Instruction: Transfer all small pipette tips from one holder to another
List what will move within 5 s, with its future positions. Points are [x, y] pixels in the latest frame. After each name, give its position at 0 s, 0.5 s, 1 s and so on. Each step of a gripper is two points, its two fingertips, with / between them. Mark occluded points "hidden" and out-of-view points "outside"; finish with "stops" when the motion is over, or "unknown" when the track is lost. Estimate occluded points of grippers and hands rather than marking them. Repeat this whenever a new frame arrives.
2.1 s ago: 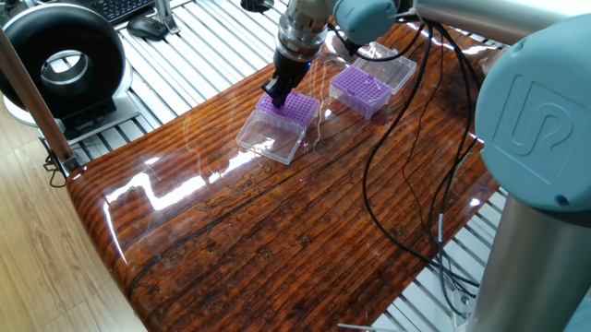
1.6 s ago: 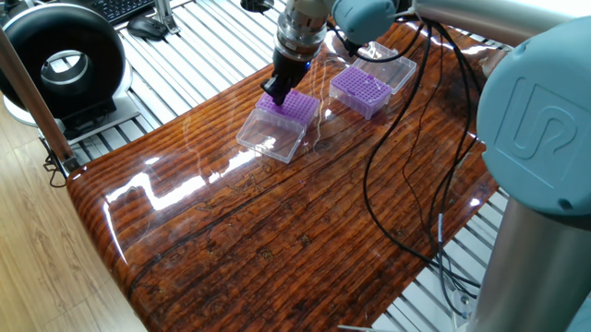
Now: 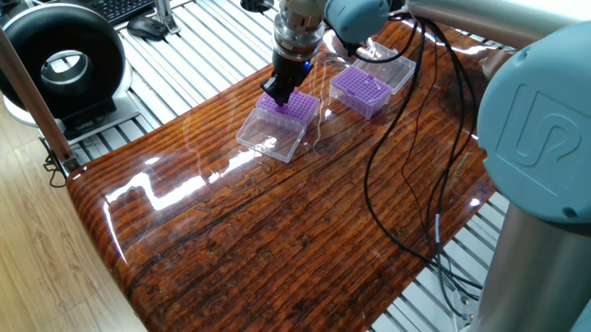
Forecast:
gripper: [277, 104]/[283, 101] [277, 105]/[285, 100] [277, 104]/[286, 98] [275, 103]/[285, 97] [287, 100]/[289, 99] [291, 102]/[291, 102] [284, 106]/[292, 101] [281, 107]/[290, 102] [276, 105]/[285, 100] [270, 103]/[279, 99] [270, 104]/[278, 99]

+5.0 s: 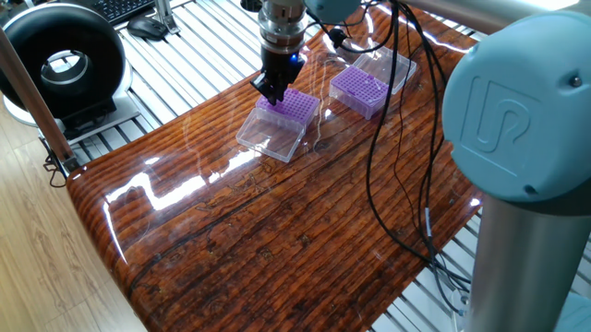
gripper: [270, 103]/[278, 99] [271, 104]/[279, 99] [271, 104]/[278, 100] [271, 103]/[276, 100] [267, 103]/[272, 100] [267, 102]/[270, 100] [269, 100]/[269, 100] [266, 99]/[267, 99] [265, 96]/[265, 96] [265, 93]/[265, 92] [265, 89]/[266, 88]

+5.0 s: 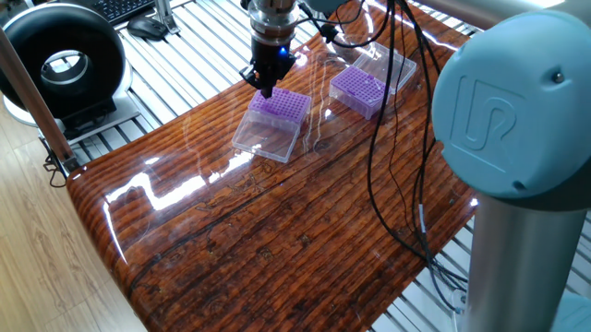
small clear pipette tip: [266, 101] [266, 101] [286, 95] [312, 87] [325, 85] [332, 88] [330, 84] [332, 83] [344, 81] [353, 82] [363, 83]
gripper: [265, 91]/[265, 91] [267, 87]/[268, 86] [279, 80]/[280, 80] [302, 77]/[303, 76] [321, 78]/[322, 78] [329, 80]/[330, 80] [330, 81]/[331, 81] [328, 77]/[328, 76] [334, 75]/[334, 75] [347, 75]/[347, 75] [358, 77]/[358, 77]

